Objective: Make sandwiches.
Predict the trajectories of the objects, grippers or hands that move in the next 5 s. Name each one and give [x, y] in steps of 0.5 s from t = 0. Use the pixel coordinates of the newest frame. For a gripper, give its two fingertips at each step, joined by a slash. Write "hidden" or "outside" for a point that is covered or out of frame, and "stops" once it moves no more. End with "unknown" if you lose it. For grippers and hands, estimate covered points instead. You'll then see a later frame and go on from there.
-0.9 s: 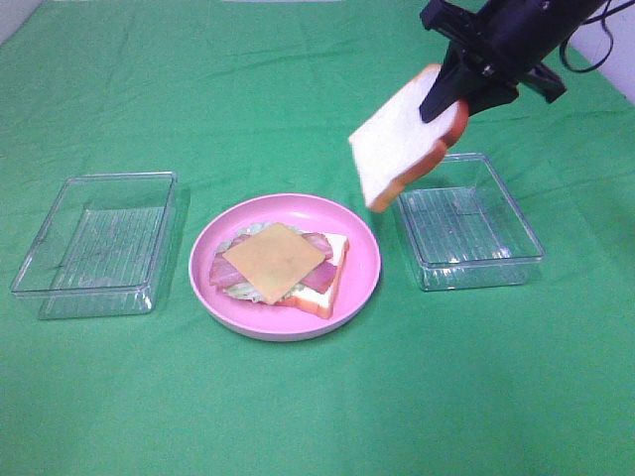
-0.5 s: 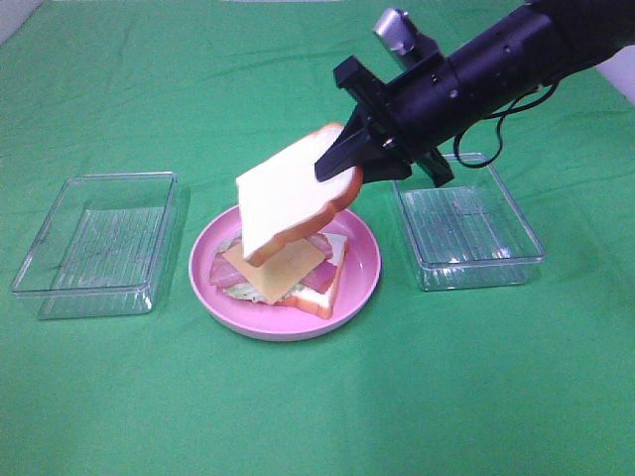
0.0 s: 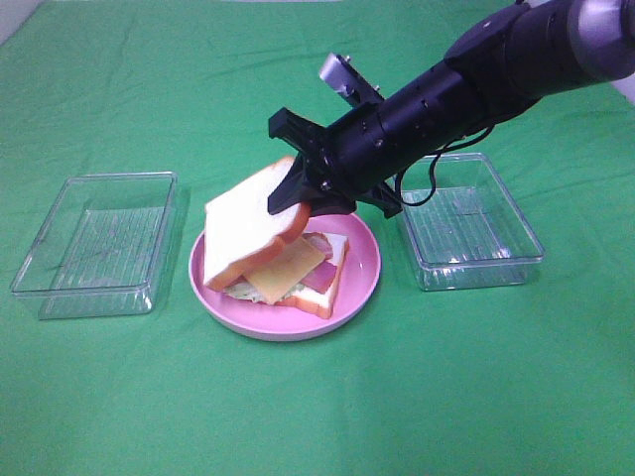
white bread slice: [255, 223] [266, 239] [274, 247] stops
black robot gripper: [271, 212]/[287, 225] [264, 217]/[313, 238] [303, 213]/[373, 224] outside outside outside outside outside outside outside outside

